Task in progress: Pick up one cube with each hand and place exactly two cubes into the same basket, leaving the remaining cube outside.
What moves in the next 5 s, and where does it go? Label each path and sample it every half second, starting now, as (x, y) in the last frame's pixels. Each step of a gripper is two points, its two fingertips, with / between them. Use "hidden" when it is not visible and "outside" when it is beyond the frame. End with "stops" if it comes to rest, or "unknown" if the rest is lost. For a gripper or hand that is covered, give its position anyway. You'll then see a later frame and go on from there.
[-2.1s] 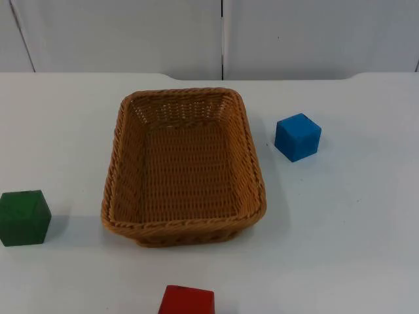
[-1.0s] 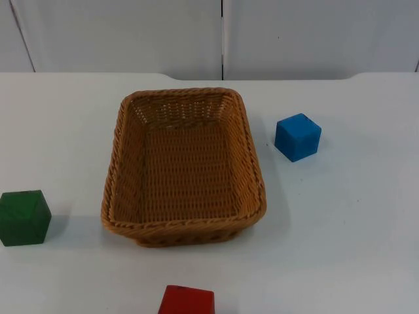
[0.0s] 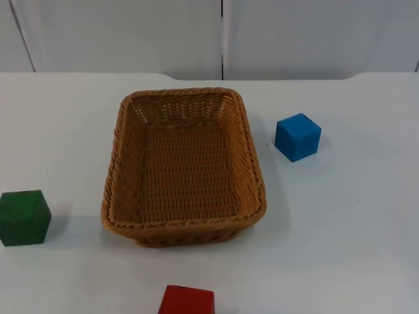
robot's left gripper: outside outside outside outside outside outside outside/(20, 145) outside/(38, 175) outside/(47, 191) outside/(51, 204) outside/(53, 217)
robot's right gripper: outside outside outside outside outside (378, 49)/outside (332, 85)/(377, 69) (315, 114)/(355, 95) (293, 128)/(330, 108) (282, 144)/(317, 124) (282, 155)/(316, 135)

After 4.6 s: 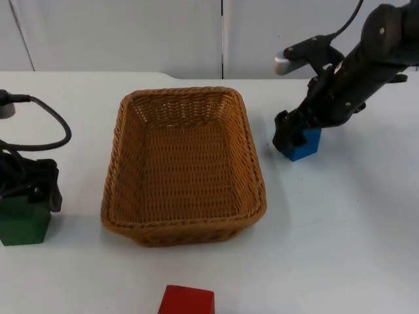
blue cube: (298, 137) (298, 137) (299, 132) (303, 103) (309, 66) (315, 31) (313, 33) (282, 30) (229, 38) (198, 64) (191, 75)
green cube: (24, 218) (24, 218) (23, 218) (18, 218) (10, 188) (1, 148) (5, 151) (35, 140) (84, 131) (134, 137) (175, 162)
robot's left gripper: outside/(51, 205) outside/(53, 217) outside/(53, 216) (6, 220)/(39, 218) outside/(29, 173) outside/(14, 143) outside/(15, 146) (20, 139)/(57, 138) (75, 125)/(110, 127) (118, 138)/(151, 143) (172, 153)/(202, 163)
robot's right gripper: (282, 145)/(317, 125) (281, 154)/(316, 134) (282, 152)/(315, 134) (291, 134)/(310, 124) (298, 63)/(320, 53) (302, 49)/(324, 39) (302, 50)/(324, 40) (276, 39)/(298, 29) (215, 58)/(235, 47) (186, 76)/(206, 66) (180, 93)/(200, 83)

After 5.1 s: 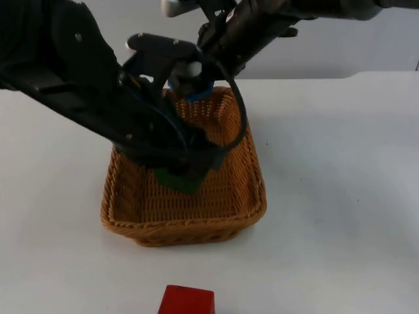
blue cube: (191, 77) (187, 70) (187, 90) (187, 110) (185, 121) (183, 126) stops
green cube: (183, 167) (183, 178) (183, 179) (183, 180) (190, 182) (194, 183) stops
robot's left gripper: (174, 160)/(203, 170) (175, 171)/(203, 182) (174, 174)/(202, 185) (174, 173)/(202, 185) (170, 169)/(208, 185) (167, 112)/(208, 129) (154, 65)/(199, 83) (143, 68)/(187, 90) (109, 63)/(156, 86) (91, 82)/(141, 104) (57, 44)/(112, 66)
robot's right gripper: (179, 89)/(199, 79) (170, 87)/(191, 78) (173, 117)/(193, 107) (174, 123)/(193, 113) (169, 117)/(196, 105) (168, 36)/(198, 23) outside outside (189, 34)/(222, 24) (214, 47)/(248, 36) (255, 54)/(291, 38)

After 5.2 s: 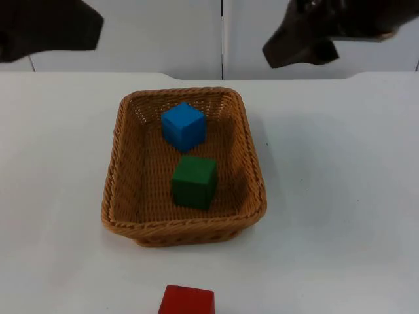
robot's left gripper: (29, 11)/(88, 31) outside/(5, 35) outside outside outside outside outside outside outside outside outside
robot's right gripper: (274, 55)/(311, 38) (323, 45)/(362, 26) (378, 58)/(418, 36) outside outside outside outside outside outside outside outside

